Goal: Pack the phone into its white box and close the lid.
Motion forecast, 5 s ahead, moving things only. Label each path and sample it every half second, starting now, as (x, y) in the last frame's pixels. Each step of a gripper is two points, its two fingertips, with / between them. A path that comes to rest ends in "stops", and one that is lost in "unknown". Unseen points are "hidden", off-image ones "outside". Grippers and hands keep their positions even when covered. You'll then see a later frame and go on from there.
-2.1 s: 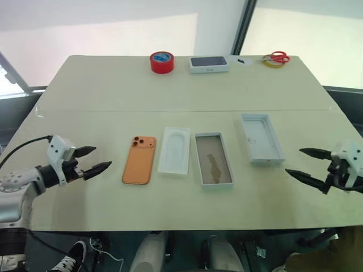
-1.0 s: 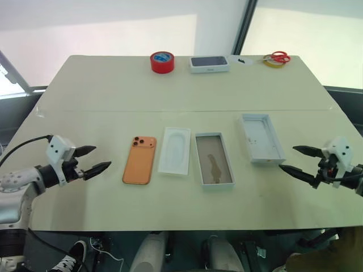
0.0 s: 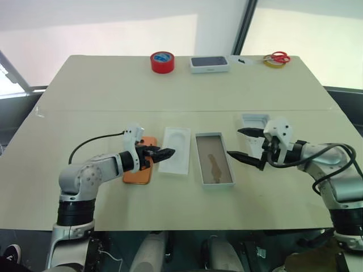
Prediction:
white insert tray: (175, 151) (175, 151) (178, 151) (181, 150) (179, 137) (185, 136) (192, 139) (198, 141) stops
white box base with brown interior: (214, 160) (214, 160) (214, 160) (214, 160) (217, 157) (209, 149) (202, 145) stops
left gripper: (161, 148)/(175, 151) (172, 149)/(180, 147) (171, 149)/(176, 147) (169, 150)/(172, 148) (166, 138)/(169, 136) (172, 137)/(175, 134) (179, 140)/(182, 138) (188, 139)/(191, 137) (195, 139)/(198, 137) (192, 130)/(199, 130) (161, 117)/(172, 121)
right gripper: (237, 130)/(226, 151) (240, 131)/(229, 151) (241, 130)/(229, 151) (223, 159)/(221, 186) (216, 180)/(213, 184) (219, 160)/(216, 171) (227, 143)/(223, 162) (231, 138)/(225, 156) (233, 138)/(225, 155) (224, 133)/(217, 151) (201, 130)/(200, 134)

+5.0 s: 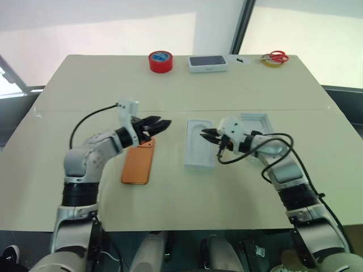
orange smartphone: (140, 160) (140, 160) (134, 161) (134, 161) (135, 160) (137, 158) (139, 152) (143, 149) (147, 146) (154, 138) (164, 131)
white insert tray: (200, 143) (198, 147) (194, 147) (194, 147) (194, 147) (193, 148) (193, 148) (192, 148) (194, 148) (187, 147) (172, 146)
white box base with brown interior: (200, 145) (198, 149) (194, 148) (194, 148) (194, 149) (193, 150) (193, 150) (192, 150) (194, 150) (187, 149) (172, 147)
left gripper: (161, 117)/(172, 121) (134, 115)/(145, 123) (119, 141)/(125, 139) (121, 158)/(126, 155) (129, 159)/(135, 157) (137, 160)/(144, 157) (139, 157)/(144, 154) (143, 154)/(148, 151) (147, 152)/(151, 149) (155, 143)/(159, 141) (164, 137)/(168, 134)
right gripper: (201, 130)/(200, 134) (192, 160)/(192, 162) (177, 135)/(177, 137) (152, 158)/(152, 160) (150, 159)/(150, 162) (152, 157)/(152, 162) (170, 150)/(169, 165) (187, 157)/(187, 174) (192, 165)/(192, 174) (185, 166)/(185, 172) (176, 155)/(175, 168)

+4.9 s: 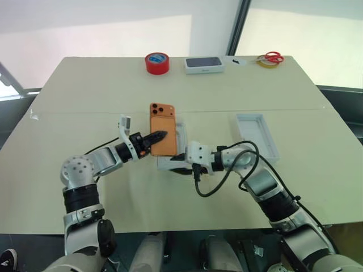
orange smartphone: (163, 130) (167, 138) (175, 145) (179, 146) (184, 146) (202, 146) (216, 147) (211, 146) stops
white insert tray: (172, 146) (174, 146) (174, 146) (179, 146) (184, 147) (203, 147) (216, 147) (212, 147) stops
white box base with brown interior: (172, 147) (174, 147) (174, 147) (179, 148) (184, 148) (203, 148) (216, 148) (212, 148) stops
white box lid with phone picture: (257, 138) (259, 138) (259, 138) (261, 139) (262, 139) (265, 140) (264, 140) (259, 138) (259, 138) (255, 136) (251, 132)
left gripper: (163, 135)/(167, 133) (167, 143)/(171, 141) (166, 143)/(174, 139) (166, 147)/(172, 145) (167, 152)/(170, 150) (185, 153)/(187, 152) (198, 154)/(200, 153) (163, 128)/(175, 146) (164, 137)/(170, 163) (161, 140)/(168, 164) (162, 142)/(168, 158)
right gripper: (170, 159)/(169, 170) (203, 140)/(200, 162) (201, 135)/(197, 158) (201, 139)/(198, 153) (200, 144)/(199, 147) (217, 144)/(217, 146) (232, 144)/(230, 148) (251, 136)/(238, 143) (234, 143)/(229, 146) (234, 143)/(230, 144) (236, 141)/(233, 142)

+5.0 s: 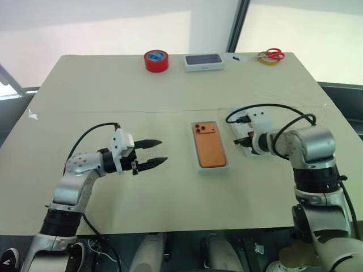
white box base with brown interior: (210, 147) (210, 147) (208, 147) (211, 147) (213, 147) (214, 147) (216, 147) (220, 147) stops
white box lid with phone picture: (251, 132) (197, 97) (179, 147) (191, 142) (207, 144) (205, 147) (209, 146) (217, 143) (220, 144) stops
left gripper: (162, 142)/(168, 158) (168, 142)/(170, 143) (166, 146)/(167, 147) (186, 149)/(187, 150) (204, 145)/(206, 146) (194, 153)/(196, 154) (191, 154)/(193, 155) (198, 146)/(200, 147) (200, 144)/(202, 145) (202, 143)/(204, 144) (202, 135)/(203, 136)
right gripper: (236, 141)/(233, 142) (192, 112)/(189, 113) (180, 159)/(178, 160) (189, 144)/(186, 146) (214, 143)/(212, 144) (228, 135)/(226, 136) (223, 131)/(221, 133) (231, 132)/(229, 133) (235, 133)/(233, 135) (236, 132)/(235, 134) (239, 127)/(237, 128)

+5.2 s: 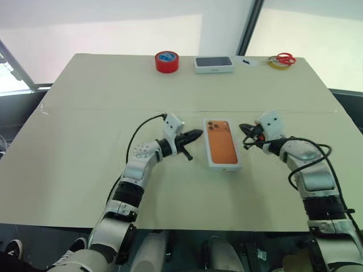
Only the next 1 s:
left gripper: (201, 131)/(203, 132) (209, 139)/(211, 142) (165, 134)/(175, 148)
right gripper: (240, 125)/(239, 126) (225, 142)/(224, 145) (245, 137)/(236, 156)

